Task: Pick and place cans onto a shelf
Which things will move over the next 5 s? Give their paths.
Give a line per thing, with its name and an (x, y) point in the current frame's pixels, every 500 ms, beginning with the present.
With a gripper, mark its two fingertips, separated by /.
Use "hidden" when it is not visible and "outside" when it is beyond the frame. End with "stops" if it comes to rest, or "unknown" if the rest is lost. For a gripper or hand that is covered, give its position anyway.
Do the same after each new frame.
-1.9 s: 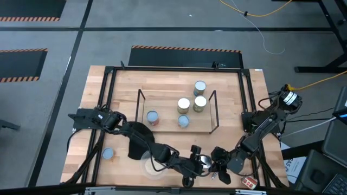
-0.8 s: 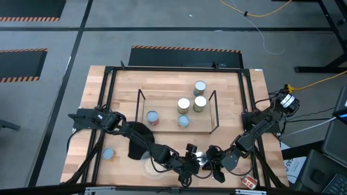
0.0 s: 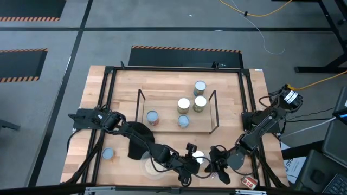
tall silver can: (197, 158) (198, 159) (193, 146) (170, 117) (150, 105) (154, 103) (156, 100) (159, 97) (166, 97) (169, 100) (168, 101)
robot's left gripper: (199, 164)/(199, 164) (201, 165)/(201, 165) (195, 154)/(195, 154) (170, 120)/(170, 120) (148, 113)/(148, 113) (151, 110)/(151, 110) (154, 100)/(154, 100) (154, 97)/(154, 97) (166, 99)/(166, 99) (168, 101)/(168, 101) (167, 102)/(167, 102)
robot's right gripper: (205, 172)/(205, 171) (211, 170)/(210, 169) (223, 160)/(222, 159) (219, 145)/(218, 144) (208, 127)/(207, 126) (204, 121)/(204, 120) (199, 118)/(199, 117) (195, 121)/(195, 120) stops

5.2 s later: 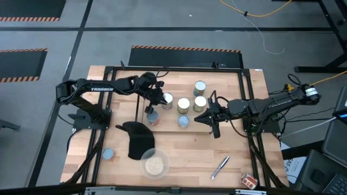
robot's left gripper: (168, 103)/(167, 104) (169, 103)/(168, 105) (170, 103)/(169, 105) (150, 127)/(150, 130) (120, 146)/(122, 149) (116, 151)/(118, 154) (111, 155)/(113, 158) (112, 154)/(115, 157) (113, 154)/(115, 156) (116, 155)/(116, 155) (127, 168)/(127, 168)

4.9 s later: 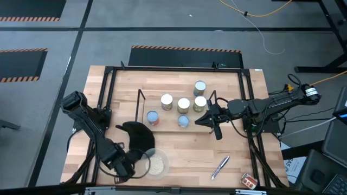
small orange can: hidden (160, 153) (179, 144) hidden hidden hidden hidden hidden hidden hidden hidden
robot's left gripper: (123, 166)/(123, 167) (158, 158)/(158, 158) (176, 149)/(176, 149) (173, 151)/(173, 152) (173, 151)/(172, 152) (174, 150)/(172, 153) (176, 151)/(175, 154) (182, 154)/(183, 157) (178, 153)/(181, 155) stops

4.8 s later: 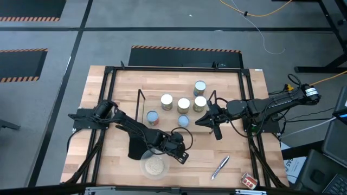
small orange can: hidden hidden hidden hidden hidden (173, 125) (169, 119) stops
robot's left gripper: (179, 152)/(181, 154) (177, 154)/(179, 155) (175, 155)/(176, 155) (175, 156)/(175, 156) (178, 153)/(178, 153) (173, 130)/(173, 130) (170, 124)/(170, 124) stops

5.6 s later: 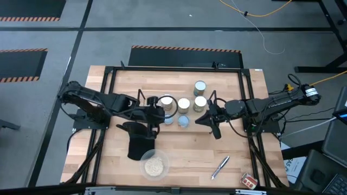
robot's right gripper: (195, 123)/(195, 122) (194, 116)/(194, 115) (194, 116)/(194, 115) (194, 115)/(194, 114) (194, 115)/(194, 114) (193, 115)/(193, 109) (194, 99)/(196, 90) (206, 77)/(211, 71) (204, 79)/(208, 75) (202, 82)/(206, 77) (201, 83)/(204, 80)

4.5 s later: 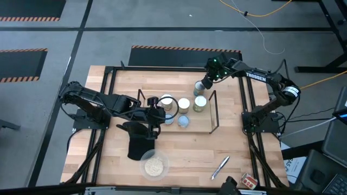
can with blue and yellow label: (200, 88) (198, 88) (197, 88) (195, 87) (187, 84) (183, 85) (180, 85) (176, 85) stops
robot's left gripper: (165, 119)/(165, 122) (165, 119)/(165, 122) (165, 119)/(165, 122) (166, 119)/(166, 122) (168, 115)/(168, 118) (168, 110)/(168, 113) (168, 108)/(169, 111) (168, 108)/(169, 111) (168, 108)/(169, 111) (168, 108)/(169, 111) (173, 100)/(173, 103)
robot's right gripper: (202, 82)/(206, 77) (201, 83)/(204, 80) (202, 81)/(203, 81) (200, 79)/(200, 79) (193, 78)/(193, 78) (186, 74)/(186, 74) (181, 77)/(181, 77) (181, 78)/(181, 78) (181, 79)/(182, 78) (180, 78)/(182, 77) (194, 75)/(196, 73)

